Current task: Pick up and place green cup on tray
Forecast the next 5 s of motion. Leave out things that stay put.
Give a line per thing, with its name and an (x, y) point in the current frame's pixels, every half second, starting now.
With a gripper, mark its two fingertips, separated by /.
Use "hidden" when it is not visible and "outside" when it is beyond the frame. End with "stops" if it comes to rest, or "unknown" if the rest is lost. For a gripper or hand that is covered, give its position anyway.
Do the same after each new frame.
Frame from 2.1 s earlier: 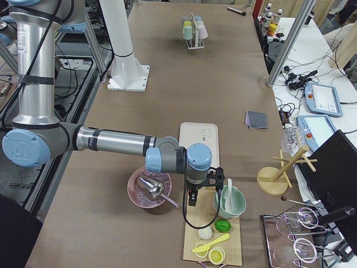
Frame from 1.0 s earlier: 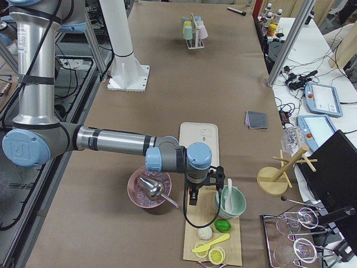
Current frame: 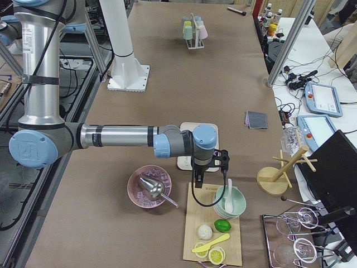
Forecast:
robot's left gripper: outside outside outside outside outside outside outside outside/(196, 4) (194, 11)/(186, 15) (191, 15)/(181, 20) (185, 19)/(174, 23)
robot's right gripper: (199, 166)/(198, 184) (200, 161)/(199, 179) (200, 161)/(199, 179) (200, 161)/(199, 179) (200, 161)/(198, 179) (199, 161)/(196, 179) (198, 158)/(195, 175) (198, 157)/(195, 172) (199, 159)/(198, 173) (201, 161)/(200, 174) (203, 163)/(203, 175)

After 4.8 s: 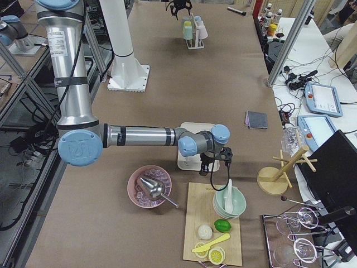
cream rectangular tray: (199, 146) (199, 146) (199, 146) (199, 147) (199, 147) (200, 148) (202, 147) (205, 144) (207, 124) (208, 105) (208, 86)
robot's left gripper: (189, 17)/(178, 22) (183, 19)/(173, 21) (186, 18)/(179, 18) (187, 24)/(183, 22) (188, 31)/(184, 28) (188, 33)/(185, 31) (188, 35)/(185, 32) (189, 36)/(185, 33) (189, 38)/(186, 33) stops
robot's right gripper: (202, 162)/(201, 174) (203, 165)/(202, 176) (202, 168)/(201, 177) (201, 170)/(200, 177) (200, 171)/(200, 177) (201, 174)/(200, 175) (201, 171)/(201, 172) (205, 165)/(205, 166) (210, 151)/(210, 152) (212, 125)/(211, 125) (209, 101)/(209, 102)

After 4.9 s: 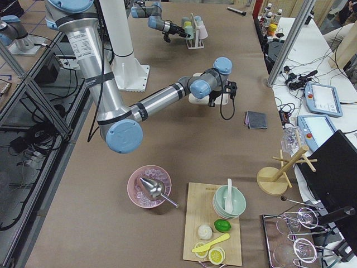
green cup: (189, 32) (190, 29) (190, 25) (191, 18) (192, 21) (193, 24) (194, 32) (194, 44) (195, 51) (196, 58) (197, 64)
cream rectangular tray: (210, 89) (202, 74) (195, 62) (194, 64) (193, 68) (193, 72) stops
robot's left gripper: (190, 38)/(187, 34) (191, 35)/(189, 31) (191, 31)/(189, 28) (192, 23)/(189, 20) (192, 19)/(190, 18) (194, 18)/(192, 22) (199, 30)/(194, 37) (198, 45)/(191, 51) (197, 52)/(189, 57) (200, 61)/(193, 64) (200, 65)/(193, 68)
robot's right gripper: (210, 105)/(210, 105) (202, 87)/(202, 88) (196, 78)/(196, 78) (195, 79)/(196, 80) (195, 85)/(195, 86) (195, 87)/(195, 88) (199, 82)/(199, 91) (213, 88)/(212, 101) (219, 98)/(220, 112) (214, 117)/(217, 132) (205, 139)/(209, 155)

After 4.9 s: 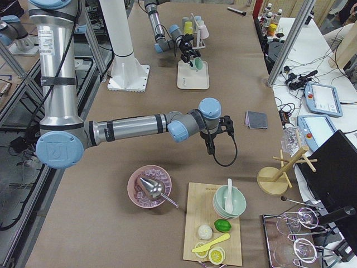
green cup: (197, 64) (197, 66) (196, 68) (196, 68) (195, 68) (193, 68) (192, 68) (192, 69) (192, 70) (192, 72) (193, 74)
robot's left gripper: (200, 65)/(193, 68) (199, 67)/(192, 70) (199, 69)/(192, 72) (199, 70)/(192, 73) (198, 71)/(191, 73) (197, 69)/(189, 72) (195, 69)/(187, 71) (195, 68)/(187, 71) (196, 68)/(187, 71) (196, 67)/(186, 71) (197, 63)/(186, 66)
robot's right gripper: (206, 135)/(210, 151) (201, 150)/(205, 168) (193, 153)/(194, 171) (188, 155)/(188, 174) (188, 156)/(188, 174) (188, 156)/(188, 175) (189, 158)/(188, 177) stops

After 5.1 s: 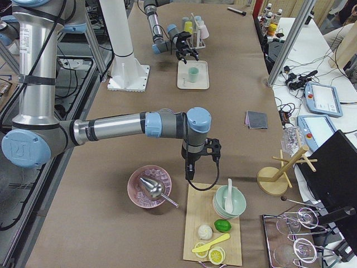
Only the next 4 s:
robot's left gripper: (198, 62)/(187, 65) (213, 47)/(203, 52) (234, 26)/(227, 34) (233, 11)/(229, 18) (217, 3)/(217, 7) outside outside stops
robot's right gripper: (188, 159)/(188, 178) (188, 159)/(189, 178) (189, 159)/(189, 177) (189, 159)/(190, 177) (191, 157)/(192, 175) (194, 155)/(195, 173) stops

